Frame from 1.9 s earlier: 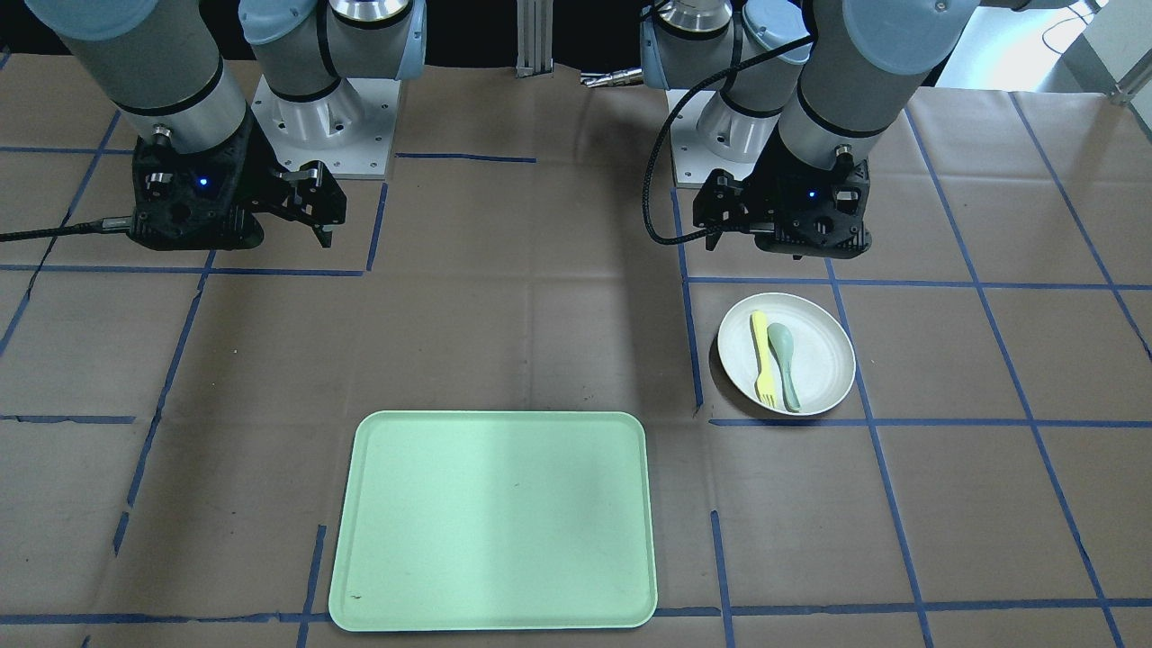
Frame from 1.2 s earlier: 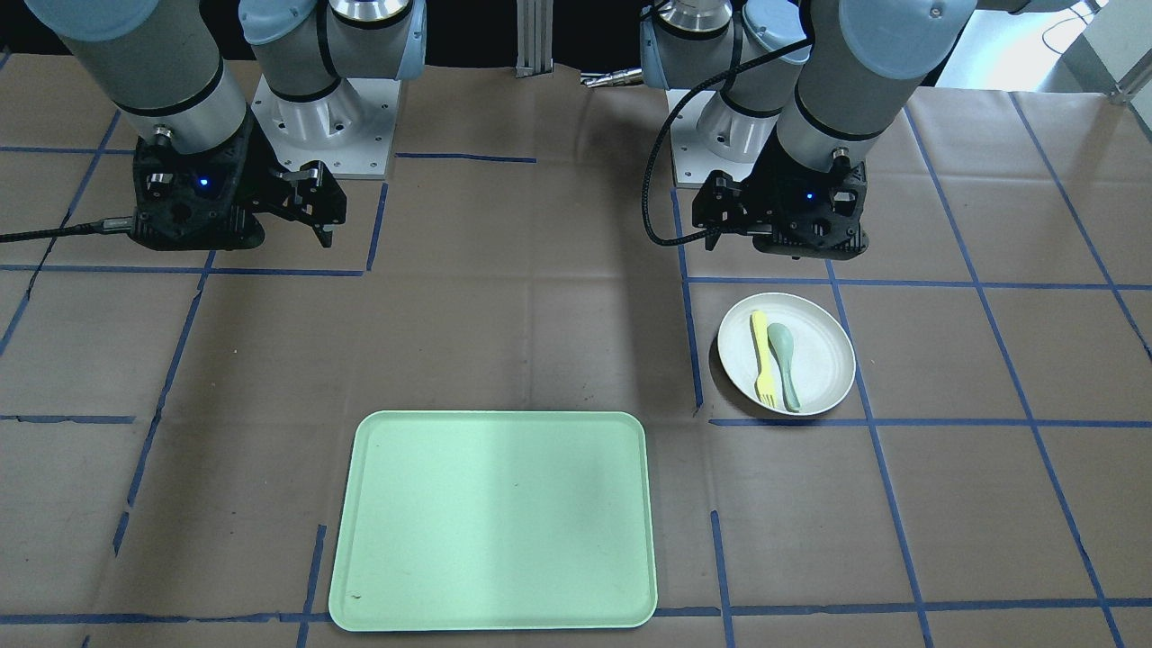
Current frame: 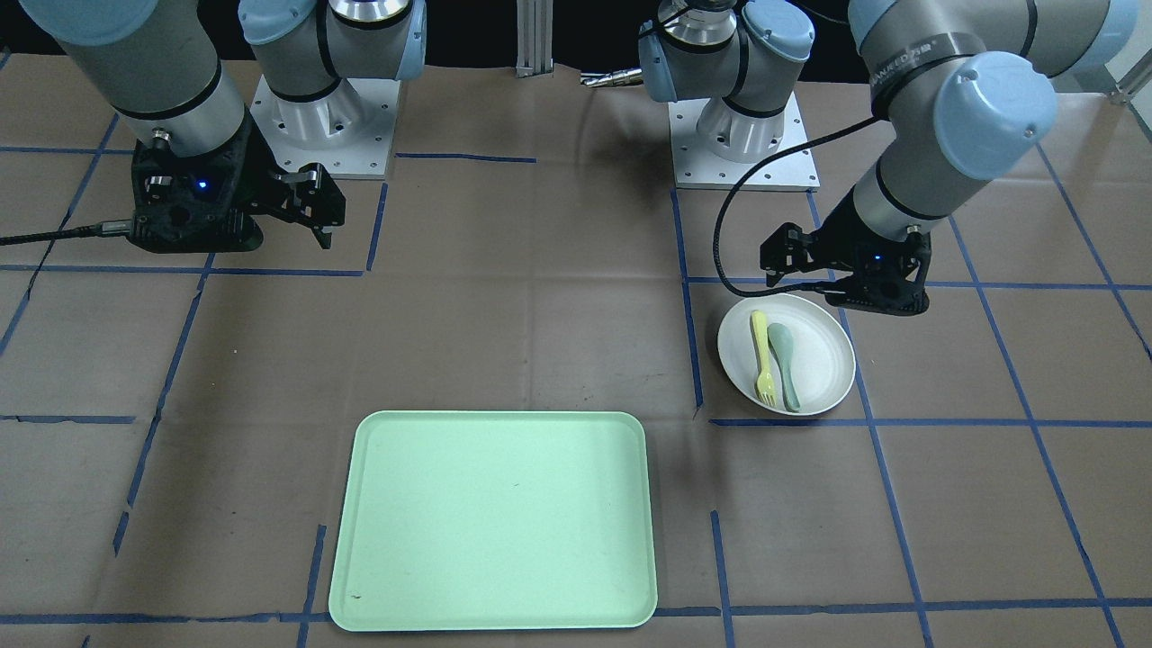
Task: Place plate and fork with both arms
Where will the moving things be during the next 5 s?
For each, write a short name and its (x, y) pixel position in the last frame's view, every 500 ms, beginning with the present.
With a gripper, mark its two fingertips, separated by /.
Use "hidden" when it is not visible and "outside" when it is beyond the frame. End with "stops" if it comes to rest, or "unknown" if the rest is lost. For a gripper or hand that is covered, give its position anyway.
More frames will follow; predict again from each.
white round plate: (787, 355) (787, 355) (787, 355) (786, 354) (784, 352) (781, 349) (775, 350) (745, 363) (674, 389) (583, 456) (537, 494)
yellow plastic fork: (763, 358) (763, 358) (763, 358) (763, 358) (760, 355) (758, 353) (751, 353) (722, 368) (651, 398) (561, 465) (516, 503)
grey-green spoon: (785, 364) (785, 364) (785, 364) (784, 363) (781, 361) (778, 358) (772, 359) (745, 372) (673, 400) (584, 466) (539, 503)
robot's left gripper: (841, 291)/(771, 280) (887, 324)/(825, 308) (902, 366)/(846, 352) (877, 372)/(825, 352) (854, 373)/(810, 351) (835, 365)/(826, 361) (834, 365)/(831, 363) (784, 371)/(781, 370) (699, 408)/(695, 407) (627, 473)/(624, 472) (605, 492)/(602, 491)

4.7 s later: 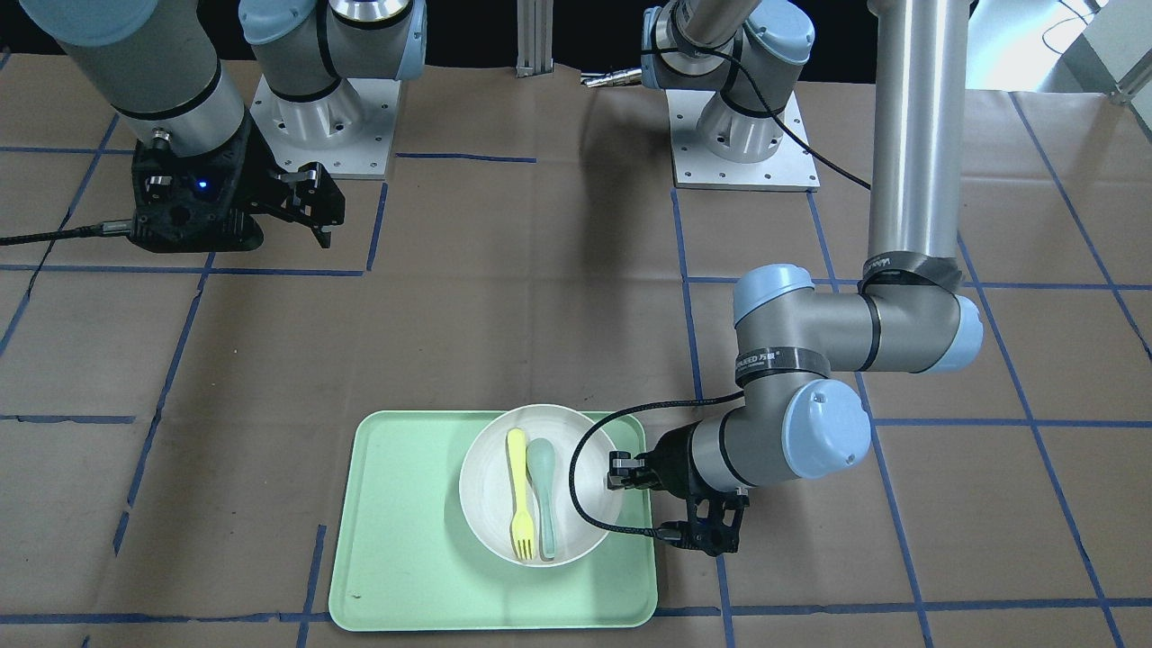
white round plate: (542, 486) (534, 501) (525, 515) (517, 530) stops
yellow plastic fork: (520, 495) (512, 509) (504, 523) (495, 537) stops
grey-green spoon: (544, 495) (536, 510) (528, 524) (521, 539) stops
robot's left gripper: (613, 481)/(610, 480) (597, 507)/(594, 507) (585, 516)/(582, 515) (590, 524)/(586, 523) (591, 533)/(585, 532) (607, 524)/(575, 520) (699, 413)/(626, 404) (759, 250)/(677, 239) (769, 209)/(688, 200) stops
robot's right gripper: (323, 240)/(233, 241) (323, 240)/(233, 241) (321, 240)/(231, 243) (322, 240)/(232, 243) (322, 241)/(232, 241) (321, 242)/(232, 238) (321, 242)/(232, 238) (320, 245)/(230, 241) (321, 262)/(229, 258) (391, 347)/(296, 345) (503, 442)/(413, 443)

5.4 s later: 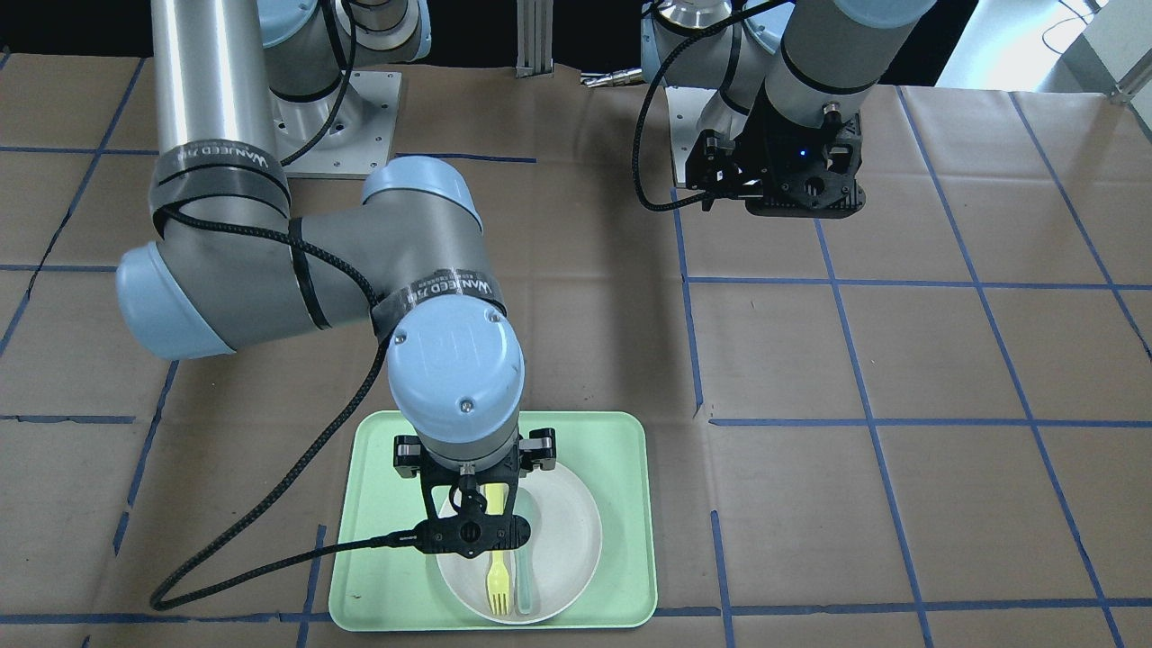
yellow plastic fork: (497, 545) (497, 545) (497, 545) (497, 545) (497, 545) (496, 546) (495, 547) (495, 547) (494, 544) (491, 531) (461, 515)
robot's left gripper: (788, 208)/(707, 203) (778, 204)/(699, 199) (776, 207)/(696, 203) (773, 217)/(692, 212) (765, 214)/(685, 207) (765, 213)/(685, 206) (764, 214)/(684, 207) (766, 214)/(686, 207) (766, 214)/(686, 207) (761, 239)/(682, 231) (762, 235)/(685, 228)
robot's right gripper: (517, 468)/(437, 470) (513, 496)/(446, 498) (501, 501)/(460, 501) (498, 503)/(465, 503) (500, 517)/(468, 516) (501, 526)/(469, 525) (498, 529)/(473, 529) (492, 531)/(478, 531) (498, 532)/(484, 532) (501, 519)/(486, 519) (465, 493)/(449, 492)

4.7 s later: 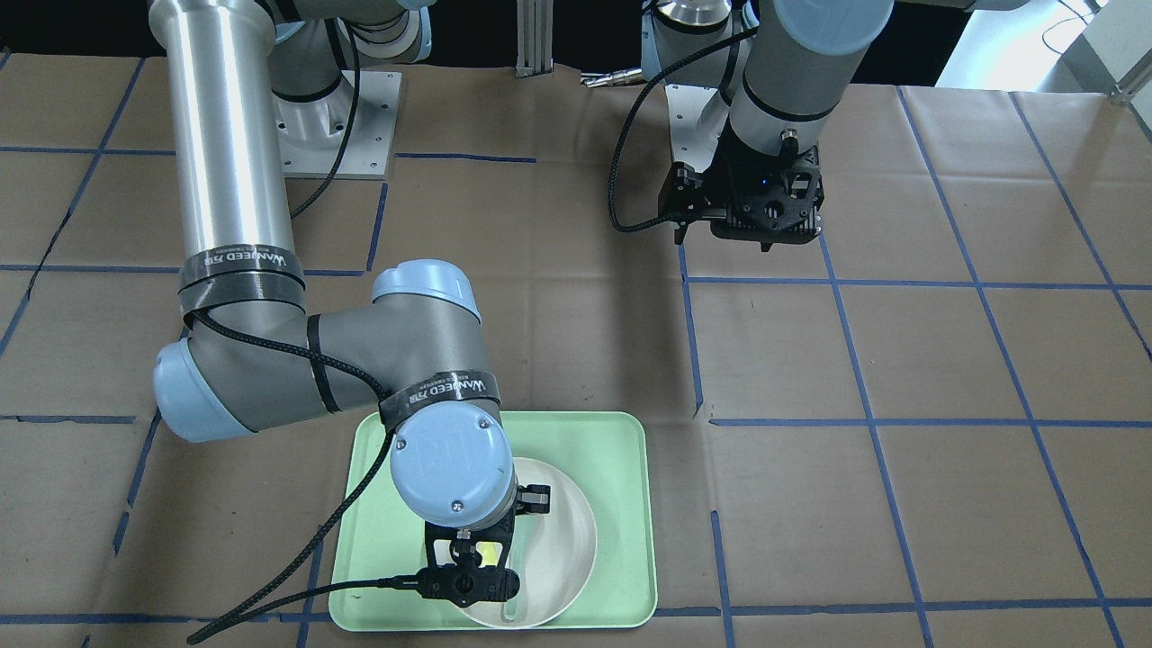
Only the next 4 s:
yellow plastic fork: (490, 526) (438, 506) (405, 518) (382, 531) stops
robot's left gripper: (759, 245)/(681, 237) (769, 222)/(691, 216) (782, 208)/(701, 203) (780, 206)/(698, 201) (765, 206)/(684, 200) (754, 204)/(675, 196) stops
robot's right gripper: (493, 506)/(478, 505) (429, 488)/(413, 487) (381, 495)/(366, 495) (387, 512)/(373, 512) (396, 512)/(348, 511) (378, 460)/(297, 461) (316, 344)/(224, 346) (323, 253)/(233, 254) (325, 246)/(235, 247)

